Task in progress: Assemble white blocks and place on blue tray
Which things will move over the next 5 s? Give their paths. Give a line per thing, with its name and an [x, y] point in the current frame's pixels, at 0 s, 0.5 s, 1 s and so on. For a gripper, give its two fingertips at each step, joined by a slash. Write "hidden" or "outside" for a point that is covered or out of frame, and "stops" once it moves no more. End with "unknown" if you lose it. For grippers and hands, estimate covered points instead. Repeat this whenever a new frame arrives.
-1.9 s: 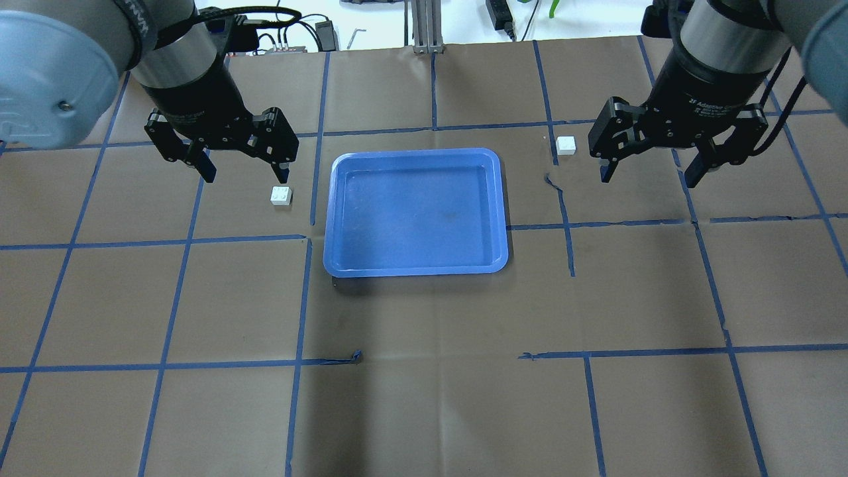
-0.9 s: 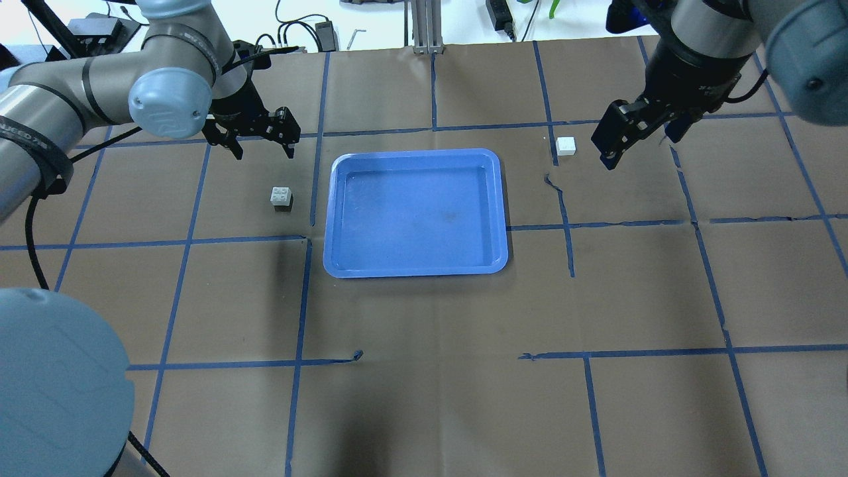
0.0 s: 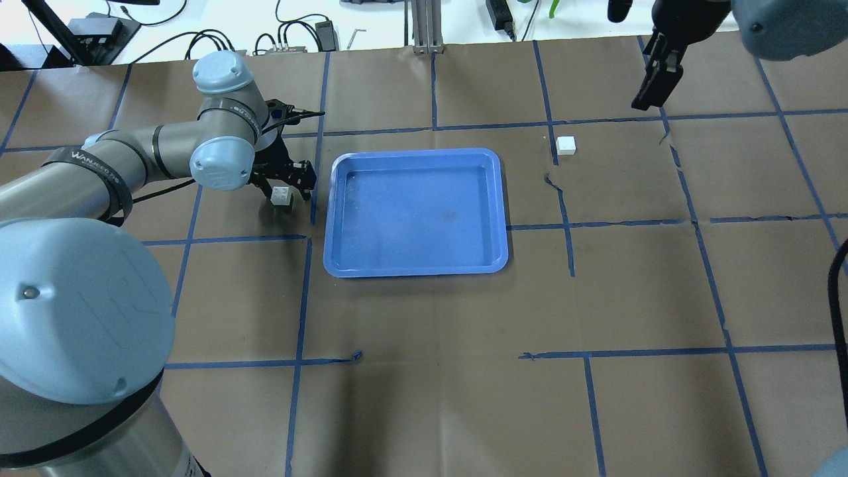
white block: [281, 196] [279, 194] [292, 189] [350, 194] [390, 210] [406, 216] [415, 220] hidden hidden [415, 220] [415, 220]
white block: [566, 146] [566, 146] [566, 146] [566, 146] [566, 146] [566, 146] [566, 145] [568, 143] [562, 141] [553, 139] [496, 157]
robot's left gripper: [269, 192]/[306, 195] [274, 194]/[292, 196] [276, 184]/[292, 186] [356, 191]/[370, 200] [393, 202]/[398, 217] [414, 211]/[416, 226] [418, 214]/[420, 229] [416, 194]/[419, 230] [388, 170]/[392, 210] [338, 162]/[344, 207] [296, 168]/[310, 216]
robot's right gripper: [638, 106]/[649, 56] [620, 87]/[614, 41] [604, 109]/[593, 68] [589, 140]/[578, 103] [578, 162]/[568, 127] [574, 166]/[564, 131] [571, 162]/[564, 134] [568, 151]/[565, 138] [575, 135]/[572, 121] [553, 148]/[551, 133] [495, 165]/[495, 150]

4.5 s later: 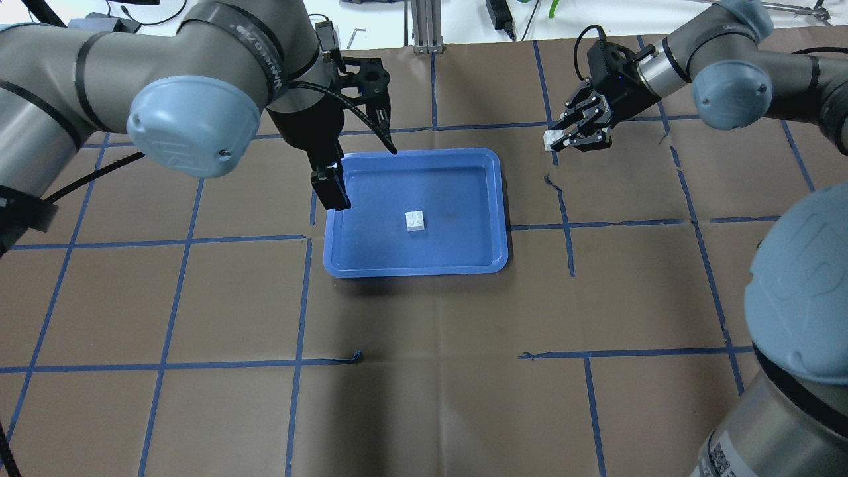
white block: [554, 139] [496, 157] [465, 183] [439, 205] [432, 215] stops
robot's left gripper: [338, 162]/[345, 207] [297, 168]/[310, 215] [262, 165]/[305, 202] [230, 157]/[295, 171] [210, 154]/[279, 158] [189, 141]/[260, 143] stops
robot's right gripper: [553, 148]/[551, 133] [496, 165]/[496, 150] [451, 190]/[452, 175] [436, 215]/[438, 199] [430, 223]/[431, 208] [427, 226]/[428, 210] [428, 227]/[428, 211] [428, 227]/[429, 212] [427, 228]/[428, 210] [427, 231]/[428, 207] [430, 236]/[434, 201]

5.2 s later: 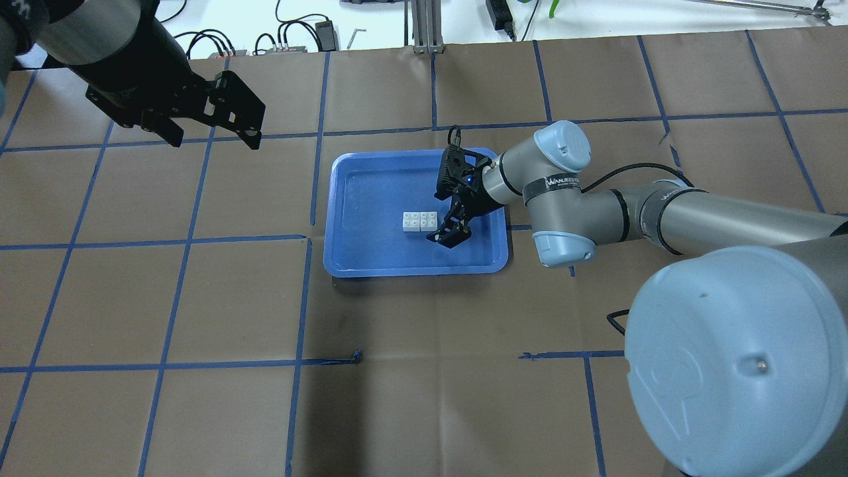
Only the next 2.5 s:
robot's right gripper: [432, 236]/[440, 198] [456, 220]/[475, 185] [494, 211]/[527, 183] [547, 194]/[597, 178] [594, 170]/[660, 160] [601, 169]/[672, 160]

